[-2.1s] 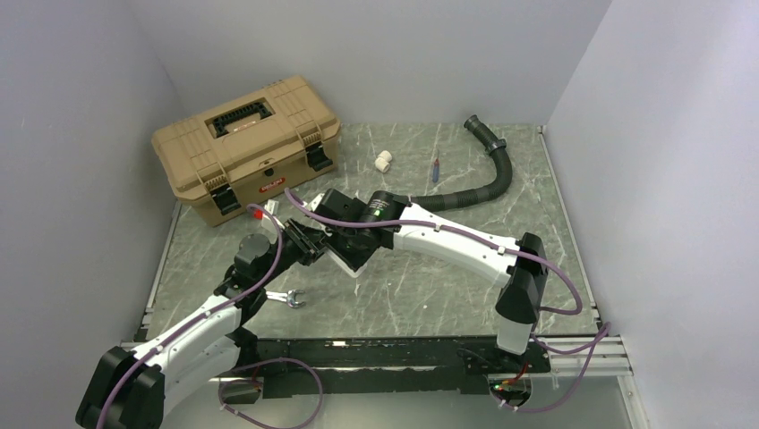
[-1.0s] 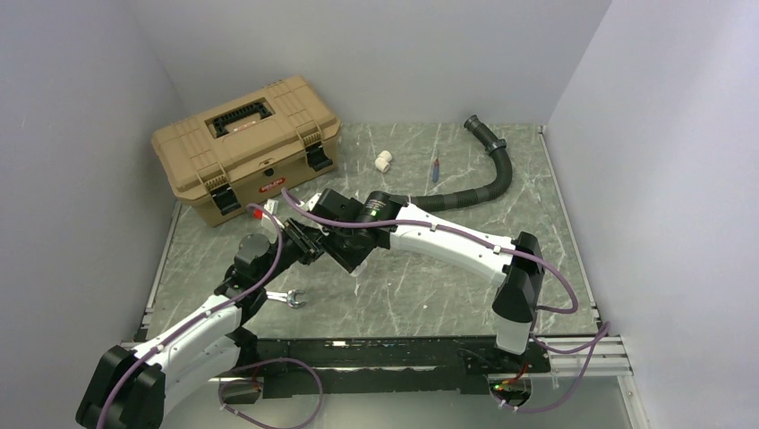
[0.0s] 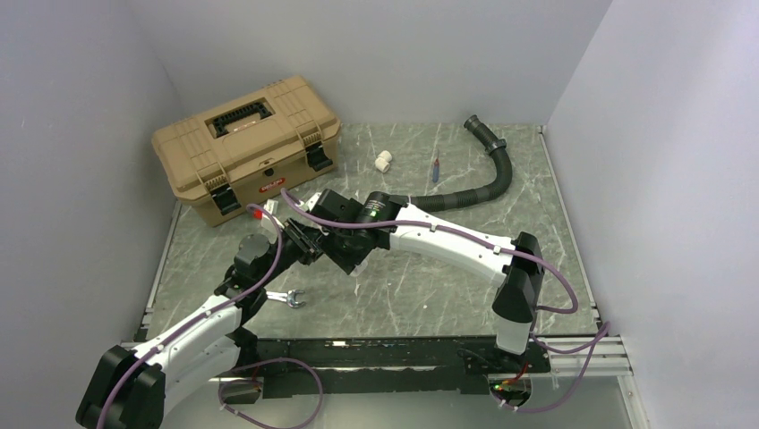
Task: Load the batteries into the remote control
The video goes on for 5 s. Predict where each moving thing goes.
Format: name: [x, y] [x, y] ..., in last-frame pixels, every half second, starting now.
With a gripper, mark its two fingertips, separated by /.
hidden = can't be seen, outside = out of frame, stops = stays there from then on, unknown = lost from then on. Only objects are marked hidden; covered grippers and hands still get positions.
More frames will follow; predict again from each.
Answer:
white remote control: [343, 254] [343, 254] [345, 256] [345, 258] [345, 258] [345, 258] [345, 258] [345, 258] [345, 258] [341, 261] [327, 261]
white battery cover: hidden hidden [351, 263] [352, 266] [352, 268] [352, 268] [352, 268] [352, 272] [356, 304] [349, 329] [342, 339]
robot's left gripper: [338, 235]/[340, 232] [338, 236]/[340, 233] [338, 237]/[340, 234] [341, 239]/[342, 236] [342, 240]/[343, 238] [343, 240]/[343, 237] [343, 239]/[343, 237] [343, 239]/[343, 237] [343, 239]/[343, 237] [342, 241]/[343, 238] [308, 241]/[311, 237]
robot's right gripper: [346, 266]/[357, 253] [344, 267]/[359, 250] [336, 254]/[359, 232] [346, 253]/[367, 239] [341, 259]/[360, 246] [347, 264]/[366, 253] [345, 267]/[361, 257] [347, 266]/[357, 260] [348, 265]/[354, 261] [349, 256]/[363, 250] [374, 256]/[389, 248]

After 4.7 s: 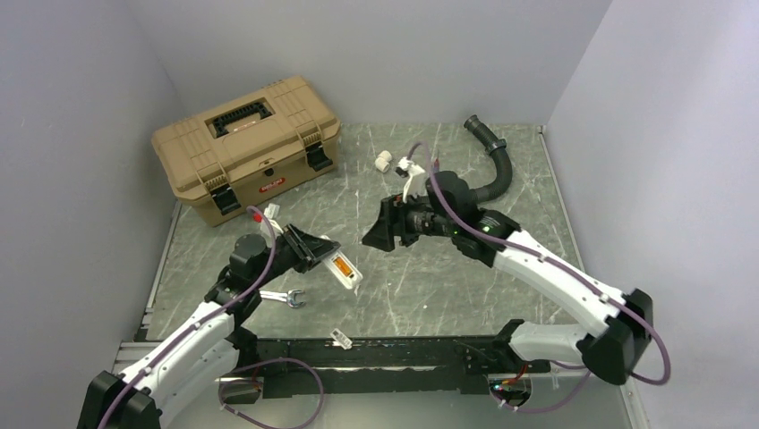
white remote control: [338, 263] [317, 258] [296, 254] [295, 254] [295, 255] [298, 256] [313, 264] [327, 269] [335, 259] stops
white battery cover: [342, 339] [342, 339] [342, 339] hidden hidden hidden hidden [358, 263] hidden hidden hidden
robot's left gripper: [334, 246]/[337, 243] [295, 238]/[298, 234] [288, 240]/[291, 235] [288, 241]/[291, 237] [288, 241]/[291, 237] [287, 241]/[290, 236] [291, 237]/[294, 233] [326, 255]/[327, 252] [327, 239]/[327, 236] [333, 244]/[333, 241] [332, 244]/[332, 241]
robot's right gripper: [363, 240]/[380, 231] [364, 302]/[379, 289] [345, 340]/[361, 322] [338, 347]/[351, 331] [342, 349]/[351, 338] [344, 346]/[349, 339] [348, 319]/[354, 312] [367, 277]/[373, 270] [361, 279]/[366, 271] [358, 269]/[362, 262] [351, 266]/[355, 259]

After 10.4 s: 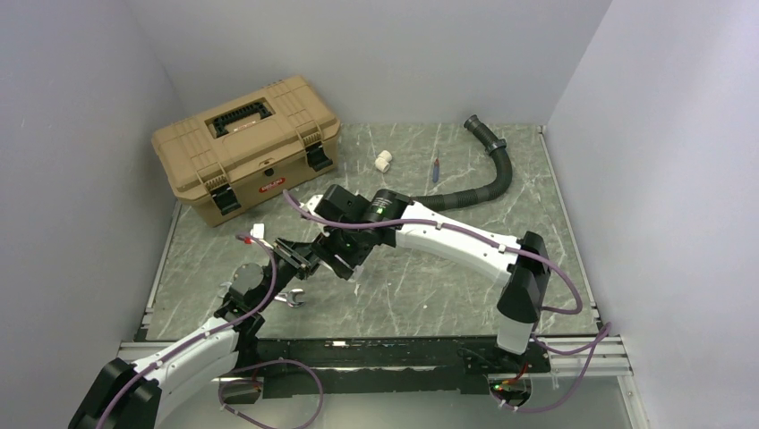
robot's right gripper: [340, 274]/[356, 254] [352, 253]/[378, 236] [344, 257]/[365, 251] [345, 258]/[366, 254] [339, 261]/[357, 258] [336, 265]/[349, 265] [337, 266]/[345, 268] [338, 267]/[341, 268] [336, 266]/[339, 267] [333, 263]/[335, 265] [331, 263]/[333, 265]

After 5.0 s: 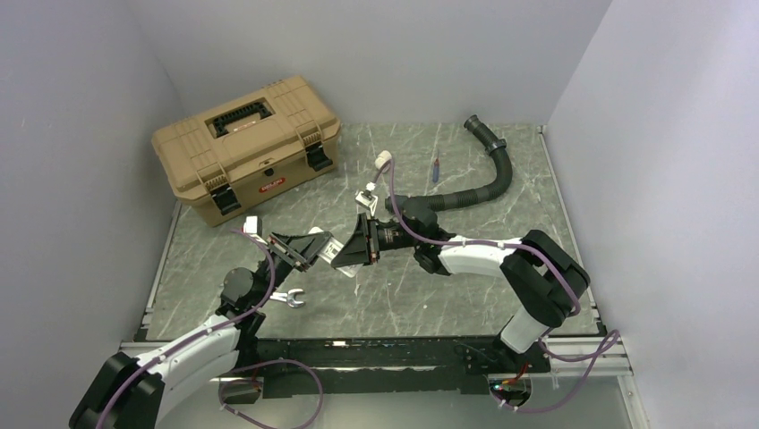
robot's right gripper: [331, 263]/[333, 265] [330, 264]/[331, 264] [329, 263]/[331, 264] [327, 262]/[331, 262] [326, 259]/[334, 259] [331, 247]/[344, 240] [358, 244]/[363, 240] [355, 259]/[360, 253] [352, 265]/[357, 259] [351, 267]/[356, 263] [350, 268]/[354, 264]

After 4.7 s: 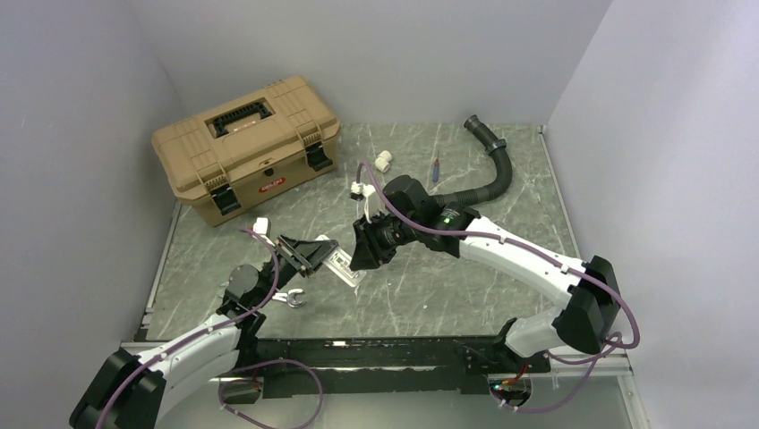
white remote control: [339, 261] [339, 261] [339, 261] [339, 261] [341, 262] [340, 267] [338, 273] [313, 270] [306, 271] stops
white battery cover: [345, 268] [344, 269] [349, 283] [349, 283] [345, 280] [346, 278] [349, 277] [364, 290] [374, 300] stops
robot's left gripper: [336, 243]/[336, 241] [336, 243]/[336, 241] [336, 244]/[336, 242] [336, 244]/[336, 242] [337, 246]/[337, 243] [337, 251]/[338, 248] [334, 257]/[337, 255] [305, 252]/[310, 250] stops
robot's right gripper: [351, 267]/[355, 263] [350, 268]/[353, 264] [350, 270]/[351, 268] [350, 267]/[351, 266] [350, 265]/[351, 265] [345, 267]/[345, 267] [350, 266]/[350, 266] [368, 280]/[368, 279] [371, 289]/[374, 287] [372, 286]/[390, 275] [368, 299]/[386, 288]

